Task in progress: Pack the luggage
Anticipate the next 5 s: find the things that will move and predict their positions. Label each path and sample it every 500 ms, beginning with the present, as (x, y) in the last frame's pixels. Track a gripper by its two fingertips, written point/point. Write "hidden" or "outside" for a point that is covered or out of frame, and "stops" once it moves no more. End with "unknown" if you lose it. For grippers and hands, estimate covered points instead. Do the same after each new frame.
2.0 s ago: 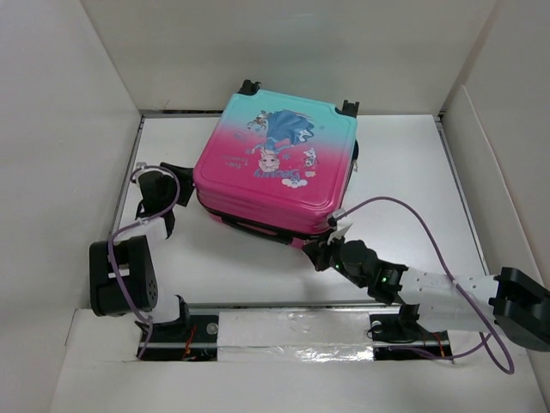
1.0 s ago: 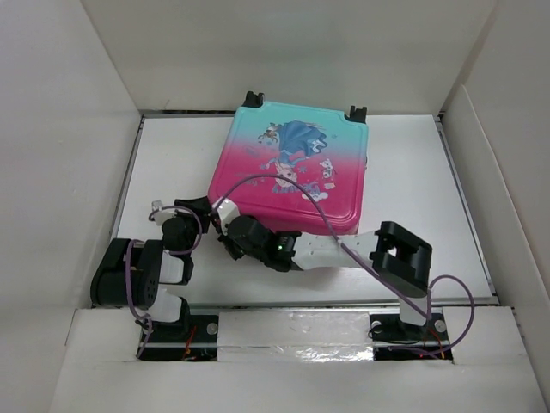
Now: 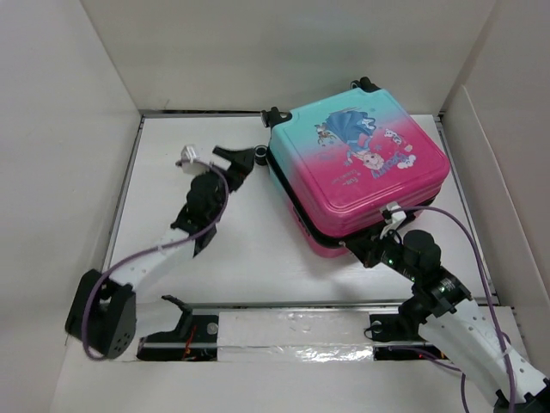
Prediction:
pink and teal suitcase: (356, 169) (356, 169) (356, 169) (353, 170) (346, 171) (304, 167) (286, 167) stops
robot's left gripper: (238, 167)/(254, 149) (262, 129)/(280, 111) (272, 125)/(287, 106) (277, 118)/(284, 105) (260, 124)/(267, 111) (197, 147)/(203, 132) (190, 163)/(197, 147) (192, 168)/(198, 152) (194, 168)/(200, 152) (193, 170)/(199, 154) (165, 167)/(173, 145)
robot's right gripper: (347, 241)/(347, 241) (345, 244)/(345, 244) (345, 244)/(345, 244) (338, 246)/(350, 241) (345, 245)/(348, 244) (337, 226)/(346, 222) (341, 227)/(342, 226) (338, 230)/(341, 228) (335, 238)/(342, 234) (334, 236)/(334, 236) (340, 239)/(340, 239)

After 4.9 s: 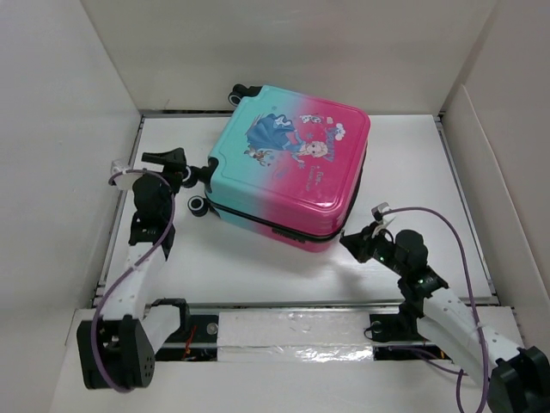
robot's left gripper: (172, 172)/(180, 149) (223, 180)/(225, 179) (277, 251)/(280, 251) (289, 234)/(291, 235) (291, 236)/(294, 237) (235, 197)/(253, 191) (179, 164)/(193, 141) (184, 147)/(199, 124) (193, 141)/(199, 128) (191, 159)/(195, 146) (203, 181)/(208, 170)
robot's right gripper: (339, 238)/(340, 238) (339, 242)/(340, 242) (334, 245)/(335, 244) (319, 256)/(320, 256) (294, 245)/(294, 245) (286, 240)/(286, 240) (288, 254)/(288, 254) (288, 258)/(289, 257) (297, 262)/(308, 254) (330, 241)/(330, 241) (360, 210)/(360, 210)

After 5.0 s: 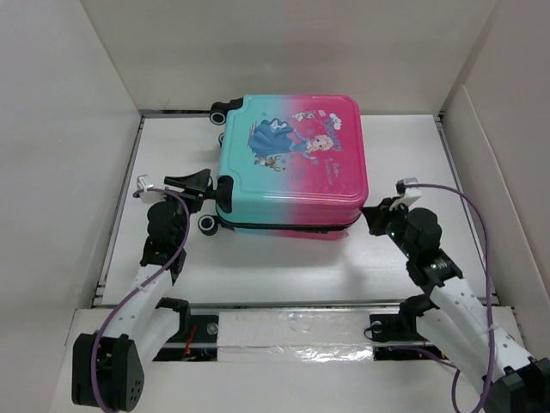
pink and teal suitcase: (290, 165) (290, 164) (290, 163) (291, 163) (296, 166) (294, 166) (316, 158) (330, 156) (330, 156) (329, 156) (324, 163)
robot's left gripper: (203, 181)/(208, 170) (205, 179)/(209, 168) (206, 177)/(209, 166) (207, 176)/(211, 166) (216, 178)/(221, 168) (200, 199)/(209, 189) (257, 209)/(259, 208) (264, 201)/(281, 199) (256, 196)/(276, 192) (282, 188)/(284, 187) (262, 172)/(279, 170)
robot's right gripper: (361, 208)/(361, 208) (338, 239)/(349, 234) (336, 232)/(346, 229) (335, 227)/(335, 227) (275, 236)/(275, 236) (225, 235)/(225, 235) (318, 222)/(318, 222) (332, 225)/(332, 225) (329, 227)/(329, 227) (292, 237)/(292, 237) (268, 241)/(268, 241)

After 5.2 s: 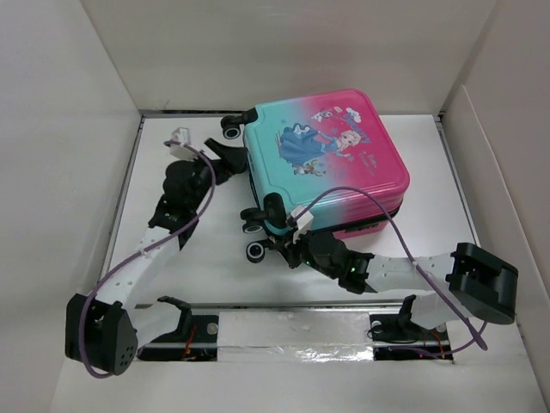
pink and teal suitcase: (322, 166) (322, 166) (323, 168) (328, 170) (330, 171) (320, 164) (305, 150) (309, 150) (310, 150) (312, 150) (315, 153)
robot's left gripper: (228, 159)/(247, 148) (217, 123)/(233, 112) (213, 126)/(235, 124) (235, 130)/(250, 132) (243, 131)/(253, 134) (227, 139)/(239, 138) (221, 156)/(227, 152) (227, 161)/(233, 157) (227, 162)/(233, 157) (231, 162)/(237, 158) (222, 153)/(227, 148)
robot's right gripper: (272, 245)/(272, 245) (272, 247)/(272, 247) (279, 251)/(279, 251) (327, 221)/(327, 221) (352, 226)/(358, 224) (355, 204)/(360, 203) (351, 205)/(351, 205) (344, 230)/(354, 225) (342, 219)/(350, 216) (339, 220)/(339, 220) (309, 227)/(309, 227)

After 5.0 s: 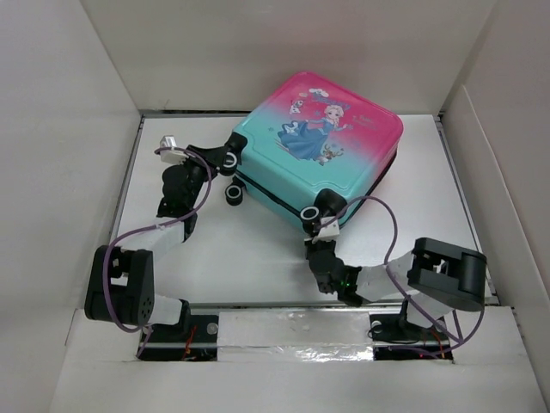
pink and teal suitcase: (315, 153) (336, 142) (375, 147) (371, 154) (362, 156) (367, 160) stops
robot's left gripper: (223, 153)/(228, 148) (254, 155)/(258, 153) (300, 173)/(301, 172) (284, 172)/(286, 171) (300, 198)/(301, 198) (312, 213)/(313, 213) (312, 213)/(314, 212) (293, 199)/(299, 200) (285, 206)/(287, 206) (299, 210)/(300, 210) (311, 213)/(313, 213)
robot's right gripper: (310, 227)/(310, 227) (351, 205)/(351, 205) (360, 212)/(360, 212) (284, 192)/(284, 192) (274, 212)/(288, 204) (286, 234)/(307, 221) (299, 221)/(324, 208) (318, 222)/(341, 211) (323, 223)/(338, 216) (299, 217)/(323, 207) (293, 207)/(316, 199)

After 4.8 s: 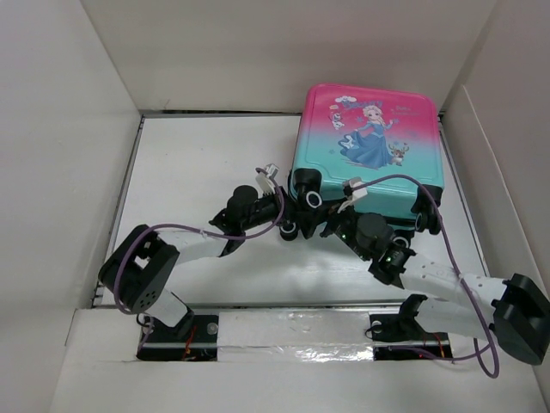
pink and teal suitcase: (367, 160) (367, 160) (367, 160) (367, 160) (367, 160) (367, 159) (368, 158) (367, 160) (361, 165) (353, 169) (338, 173)
robot's left gripper: (309, 211)/(311, 211) (310, 211)/(311, 211) (305, 208)/(306, 208) (296, 212)/(300, 213) (293, 207)/(304, 209) (295, 208)/(305, 210) (294, 205)/(303, 206) (300, 205)/(302, 205) (274, 198)/(276, 199) (271, 189)/(273, 190) (236, 178)/(253, 173)
robot's right gripper: (294, 211)/(317, 201) (286, 199)/(310, 191) (293, 193)/(309, 189) (293, 194)/(309, 190) (290, 195)/(306, 190) (289, 196)/(304, 190) (289, 195)/(304, 189) (288, 195)/(303, 188) (287, 217)/(300, 207) (283, 226)/(296, 212) (266, 221)/(277, 207)

